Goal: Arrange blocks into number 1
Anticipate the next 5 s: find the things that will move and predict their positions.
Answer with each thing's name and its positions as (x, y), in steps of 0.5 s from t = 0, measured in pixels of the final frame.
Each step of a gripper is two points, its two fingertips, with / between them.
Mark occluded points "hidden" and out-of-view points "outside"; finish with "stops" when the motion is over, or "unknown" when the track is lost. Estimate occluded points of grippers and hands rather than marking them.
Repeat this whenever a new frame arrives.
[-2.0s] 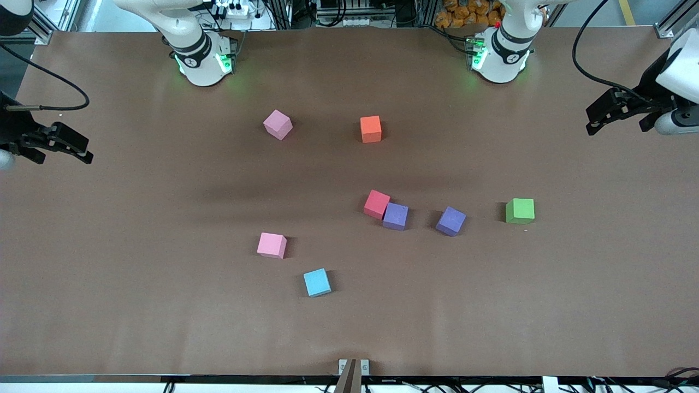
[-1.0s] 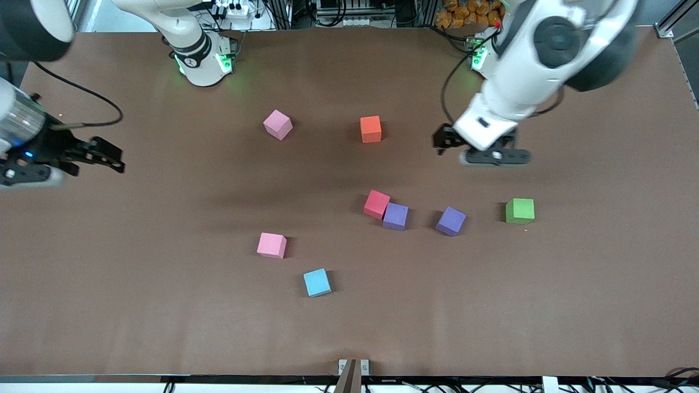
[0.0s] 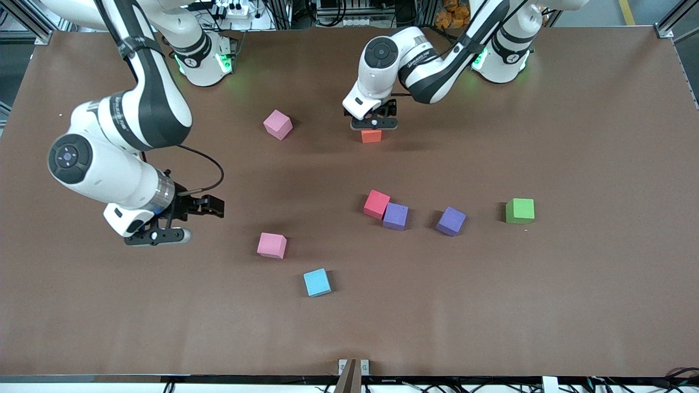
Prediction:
orange block: (371, 129) (371, 129) (371, 129) (362, 120) (350, 102) (345, 95) (343, 94) hidden (342, 93) stops
pink block: (272, 246) (272, 246) (272, 246) (272, 246) (272, 246) (272, 246) (272, 246) (274, 247) (280, 238) (300, 203) (321, 168)
robot's left gripper: (354, 119)/(382, 118) (354, 122)/(380, 121) (360, 128)/(379, 127) (351, 118)/(367, 117) (339, 98)/(355, 97) (335, 91)/(351, 90) (328, 97)/(353, 95) (334, 120)/(362, 116) (378, 171)/(405, 161) (386, 200)/(408, 183) (379, 216)/(399, 197)
robot's right gripper: (188, 218)/(222, 214) (217, 227)/(250, 223) (235, 230)/(267, 226) (243, 228)/(273, 226) (250, 229)/(280, 230) (252, 236)/(281, 237) (256, 241)/(284, 244) (264, 243)/(283, 245) (265, 241)/(284, 245) (275, 201)/(295, 201) (317, 155)/(336, 155)

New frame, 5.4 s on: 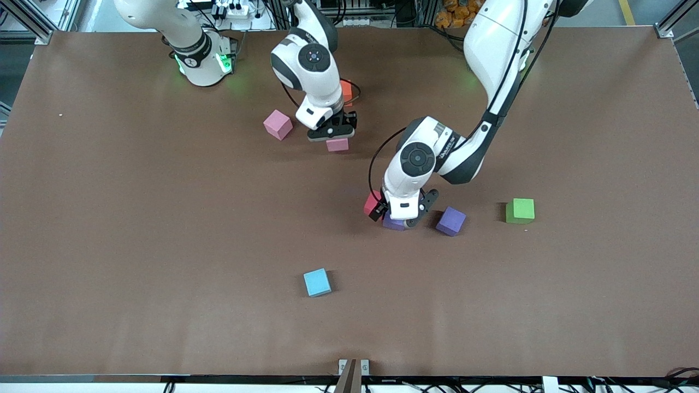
pink block: (337, 139) (341, 122) (343, 113) (343, 112) (342, 113) (342, 114) hidden hidden hidden hidden hidden
red block: (377, 204) (376, 203) (375, 201) (373, 196) (370, 185) hidden hidden hidden hidden hidden hidden
robot's left gripper: (377, 215)/(394, 194) (374, 213)/(390, 193) (372, 210)/(384, 197) (373, 203)/(389, 194) (364, 189)/(380, 182) (352, 171)/(369, 166) (336, 146)/(353, 144) (333, 134)/(349, 133) (335, 133)/(352, 133) (331, 131)/(352, 132) (330, 147)/(358, 146)
robot's right gripper: (327, 136)/(346, 134) (332, 117)/(349, 114) (334, 109)/(352, 107) (332, 109)/(353, 107) (322, 107)/(349, 105) (275, 119)/(301, 125) (259, 121)/(283, 133) (253, 118)/(276, 132) (256, 125)/(278, 138) (262, 121)/(285, 133) (261, 119)/(284, 131)

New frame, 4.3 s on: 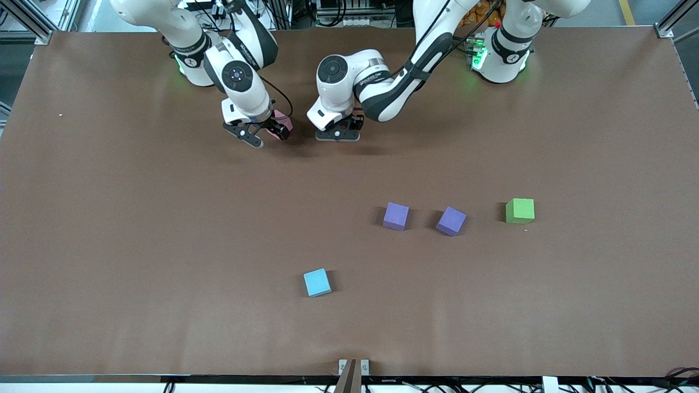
pink block: (278, 124) (278, 125) (278, 126) (282, 131) (296, 144) (313, 156) (332, 168) (339, 160) (342, 149) stops
purple block: (395, 216) (395, 216) (395, 216) (395, 216) (395, 216) (395, 216) (395, 216) (395, 216) (395, 216) (390, 215) (376, 206)
robot's left gripper: (333, 131)/(350, 132) (326, 133)/(353, 133) (358, 175)/(387, 168) (396, 209)/(423, 195) (404, 229)/(425, 209) (400, 237)/(414, 212) (394, 232)/(406, 207) (392, 228)/(403, 204) (392, 225)/(400, 210) (386, 223)/(395, 209) (371, 216)/(383, 203)
robot's right gripper: (259, 124)/(281, 137) (262, 119)/(285, 131) (263, 119)/(286, 130) (271, 124)/(285, 131) (285, 136)/(300, 141) (293, 169)/(312, 169) (322, 173)/(339, 173) (327, 159)/(344, 158) (333, 149)/(350, 148) (328, 145)/(352, 144) (312, 144)/(341, 144)

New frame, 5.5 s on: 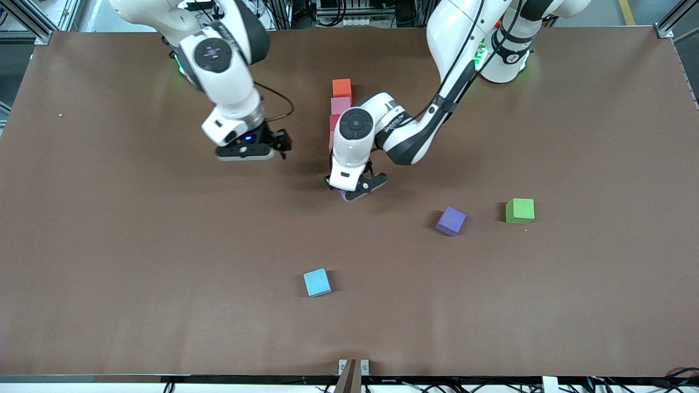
purple block: (347, 183) (339, 168) stops
robot's left gripper: (338, 187)/(354, 179) (329, 169)/(346, 164) (328, 164)/(345, 161) (328, 162)/(345, 161) (328, 162)/(345, 161) (329, 162)/(346, 162) (324, 162)/(351, 161) (325, 176)/(355, 172) (387, 202)/(421, 191) (478, 207)/(517, 195) (556, 189)/(599, 178)
robot's right gripper: (249, 158)/(281, 157) (187, 171)/(223, 173) (124, 179)/(163, 181) (78, 170)/(122, 171) (62, 165)/(108, 165) (62, 167)/(108, 166) (66, 169)/(112, 169) (66, 169)/(111, 169) (65, 169)/(110, 169) (60, 169)/(106, 169) (59, 169)/(105, 169)

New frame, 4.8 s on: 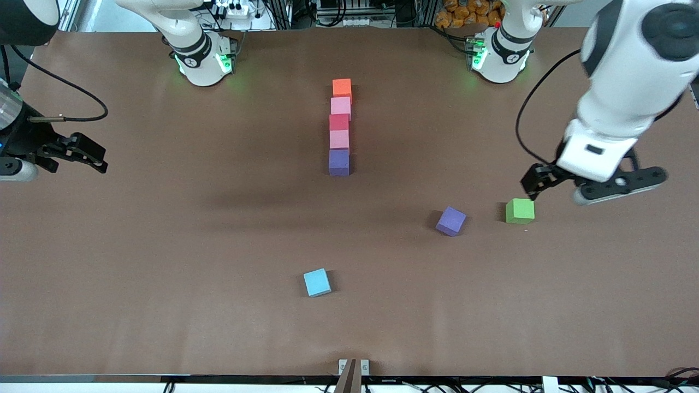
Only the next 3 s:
robot's left gripper: (534, 197)/(577, 186) (586, 169)/(632, 157) (603, 137)/(652, 132) (610, 123)/(660, 121) (609, 122)/(659, 121) (604, 129)/(653, 129) (604, 137)/(653, 137)

